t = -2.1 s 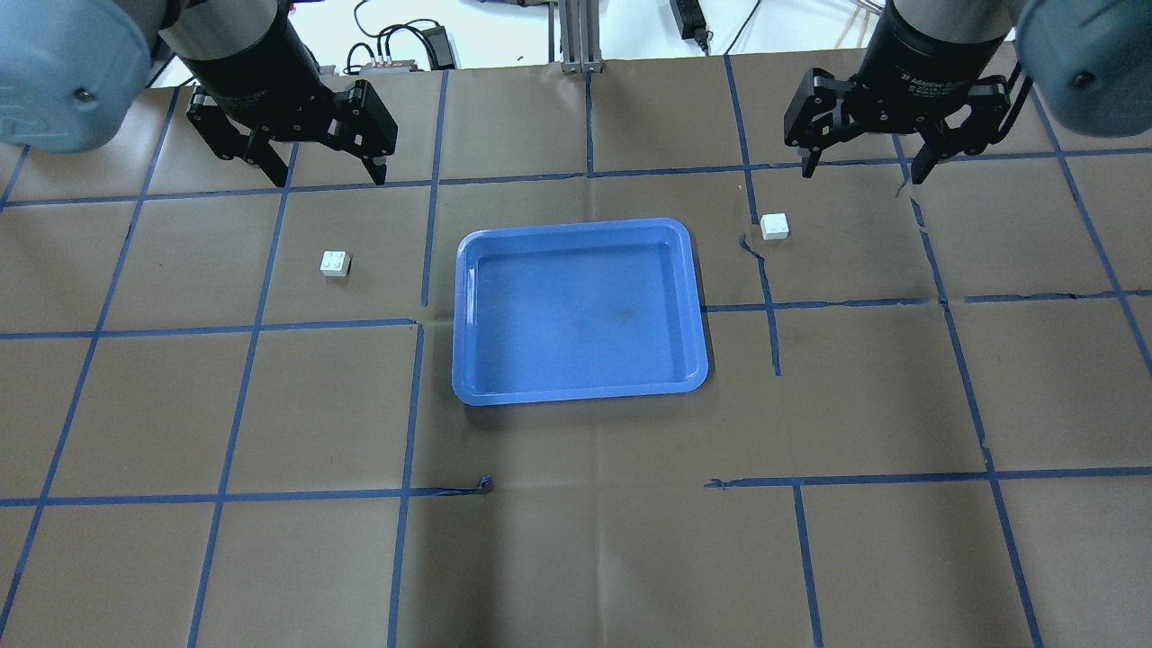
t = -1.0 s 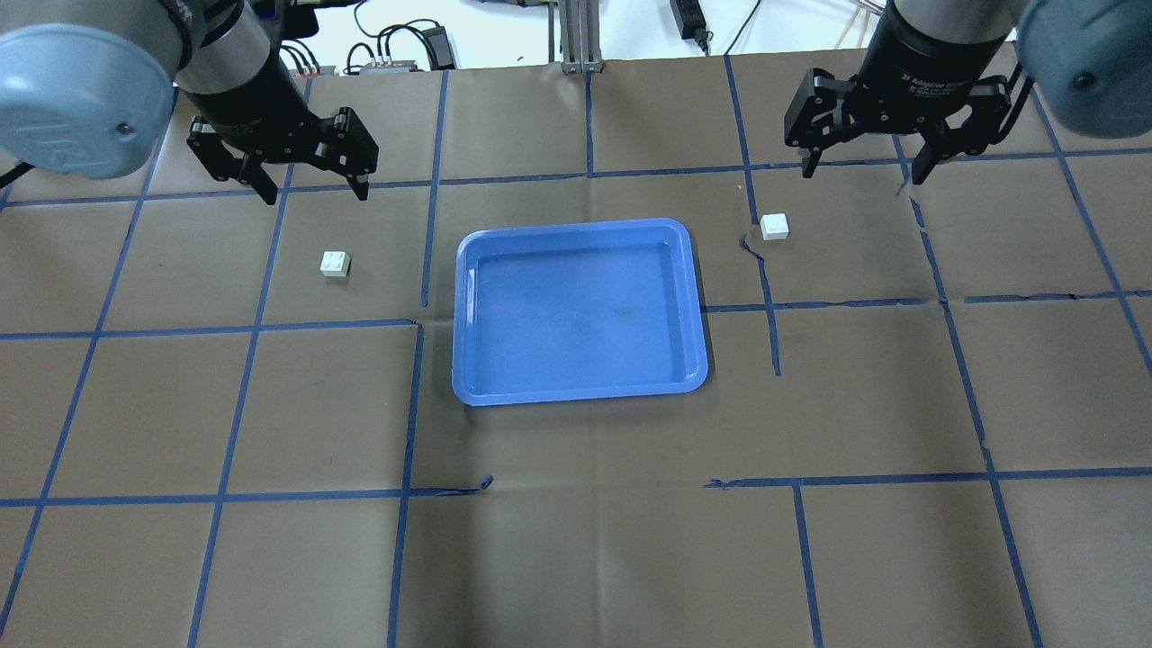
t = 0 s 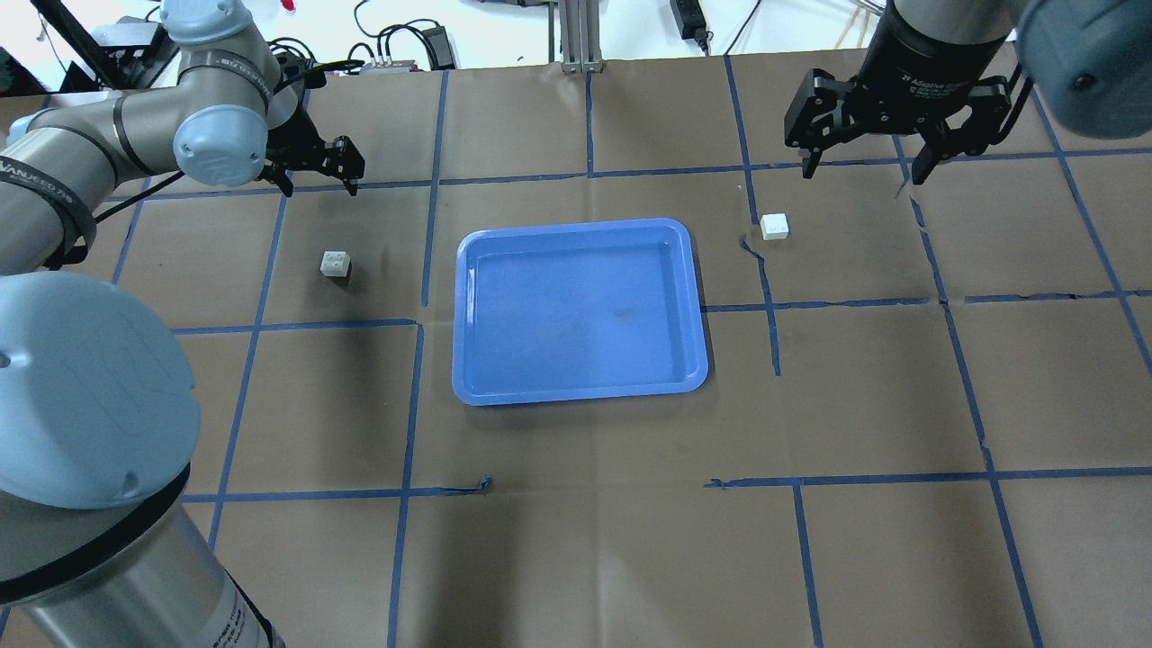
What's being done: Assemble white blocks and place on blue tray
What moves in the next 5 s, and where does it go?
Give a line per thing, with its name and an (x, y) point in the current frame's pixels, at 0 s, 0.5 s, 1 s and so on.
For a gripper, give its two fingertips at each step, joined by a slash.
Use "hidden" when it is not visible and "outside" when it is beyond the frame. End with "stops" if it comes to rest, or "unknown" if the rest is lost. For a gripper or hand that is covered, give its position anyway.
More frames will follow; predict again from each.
white block: (335, 265) (335, 265) (334, 264) (333, 263) (333, 252) (388, 243) (481, 255) (540, 286) (538, 286) (535, 291) (535, 300)
robot's left gripper: (292, 187)/(351, 186) (300, 234)/(355, 237) (306, 247)/(359, 252) (320, 254)/(351, 258) (322, 250)/(343, 253) (376, 227)/(399, 228) (487, 255)/(512, 255) (529, 278)/(554, 279) (533, 274)/(555, 284) (539, 272)/(550, 291) (543, 281)/(549, 303)
robot's right gripper: (810, 171)/(910, 177) (812, 171)/(912, 176) (819, 172)/(917, 170) (849, 173)/(940, 152) (905, 173)/(974, 129) (919, 168)/(965, 112) (909, 185)/(916, 123) (861, 187)/(846, 127) (820, 206)/(800, 152) (807, 237)/(787, 188) (800, 247)/(781, 199)

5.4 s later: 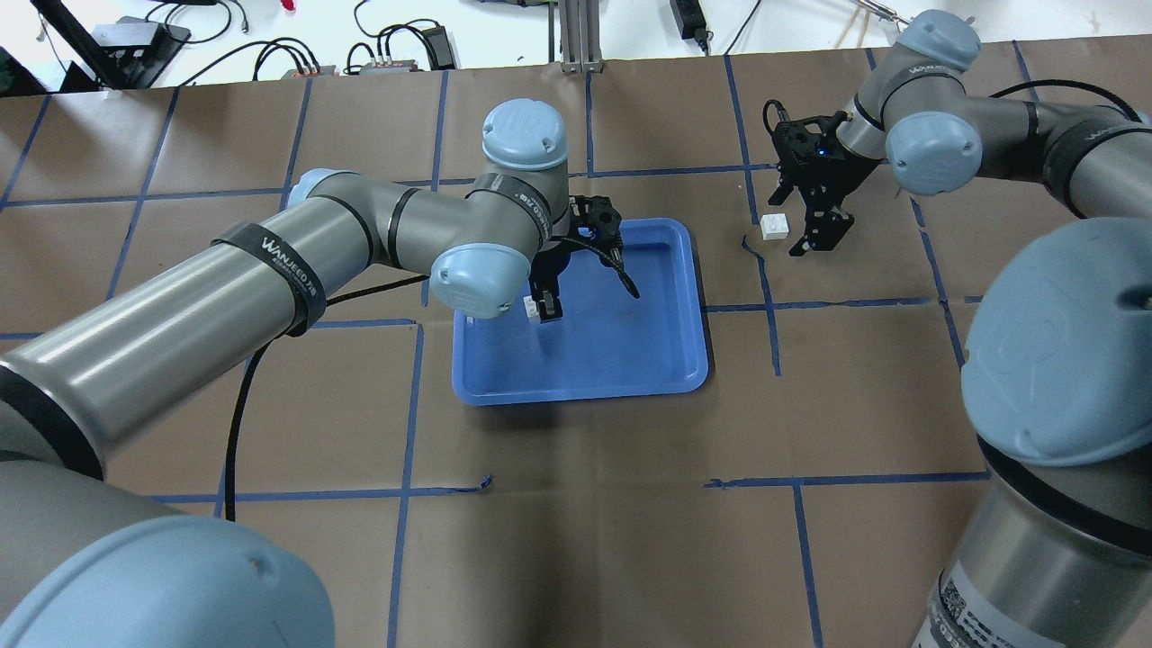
white block: (535, 308) (543, 314) (551, 319) (559, 325) stops
white block: (774, 227) (774, 227) (774, 227) (775, 226) (779, 217) (770, 205) (742, 208) (714, 211) (678, 238) (638, 275) (610, 304)
robot's left gripper: (543, 294)/(548, 315) (554, 302)/(558, 323) (566, 298)/(569, 320) (566, 297)/(570, 332) (565, 290)/(571, 336) (554, 266)/(567, 322) (491, 221)/(515, 277) (405, 183)/(449, 236) (327, 179)/(394, 218) (285, 204)/(369, 219) (272, 206)/(359, 217)
robot's right gripper: (794, 251)/(775, 204) (787, 252)/(769, 205) (787, 252)/(770, 207) (781, 243)/(772, 221) (782, 229)/(776, 210) (790, 202)/(785, 182) (786, 196)/(783, 175) (726, 221)/(726, 200) (672, 257)/(673, 236) (635, 293)/(635, 271) (611, 315)/(610, 293)

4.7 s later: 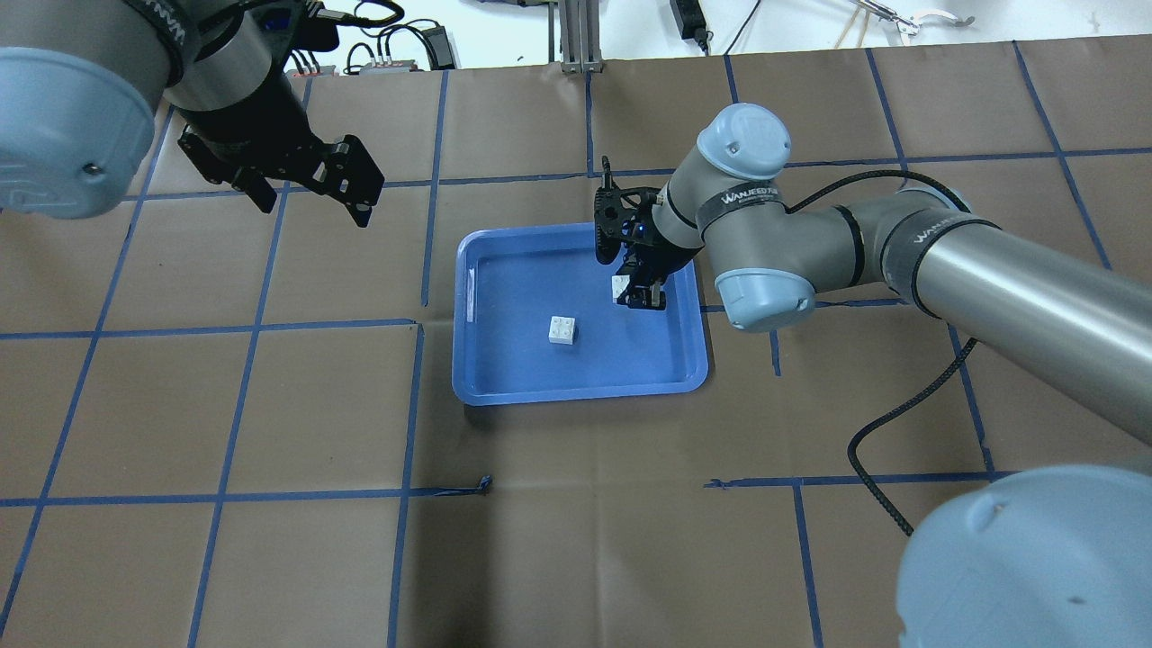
white block: (623, 290) (606, 308) (597, 316) (588, 324) stops
robot's left gripper: (277, 206)/(364, 218) (270, 205)/(357, 215) (263, 203)/(352, 213) (255, 202)/(344, 211) (235, 199)/(326, 206) (230, 216)/(322, 223) (229, 213)/(322, 212) (247, 213)/(338, 208) (249, 219)/(339, 213) (258, 223)/(345, 217) (279, 216)/(362, 210)
robot's right gripper: (624, 301)/(623, 279) (607, 318)/(607, 296) (597, 326)/(598, 304) (586, 335)/(587, 313) (584, 338)/(585, 316) stops

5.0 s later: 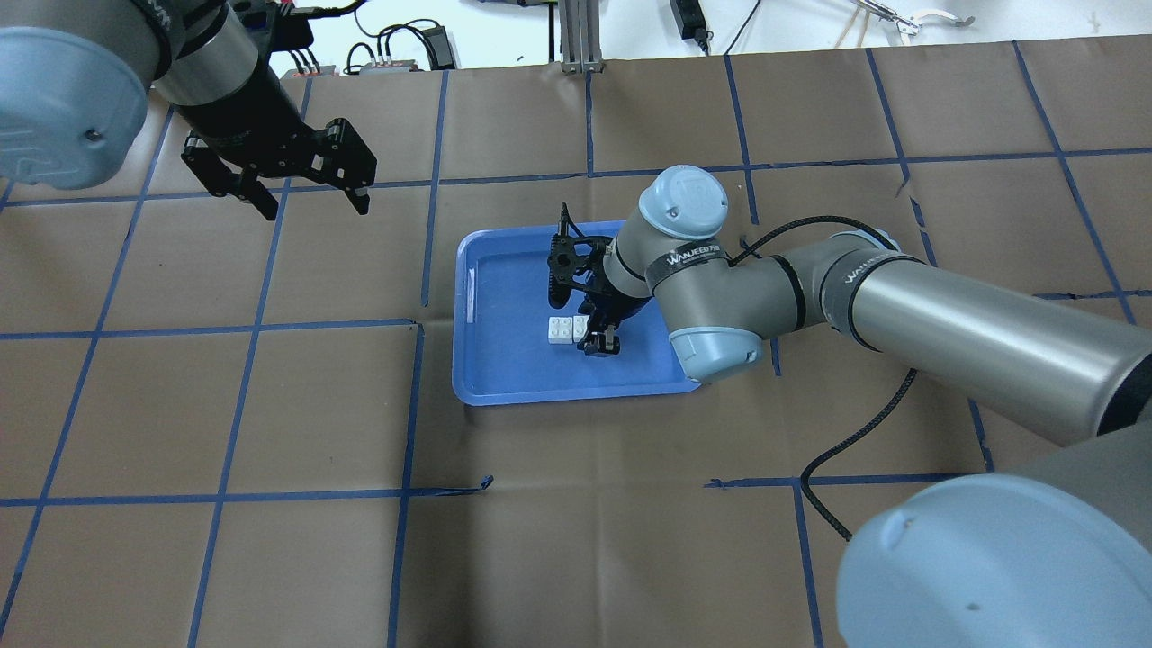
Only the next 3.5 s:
robot's left gripper: (280, 214)/(363, 208) (295, 210)/(376, 200) (291, 215)/(372, 206) (256, 251)/(341, 245) (228, 245)/(317, 242) (231, 229)/(319, 224) (226, 213)/(314, 206) (216, 201)/(304, 193)
robot's right gripper: (584, 346)/(586, 312) (585, 348)/(587, 304) (592, 345)/(599, 288) (641, 330)/(653, 272) (711, 285)/(750, 233) (768, 202)/(845, 176) (805, 167)/(904, 163) (817, 186)/(921, 186)

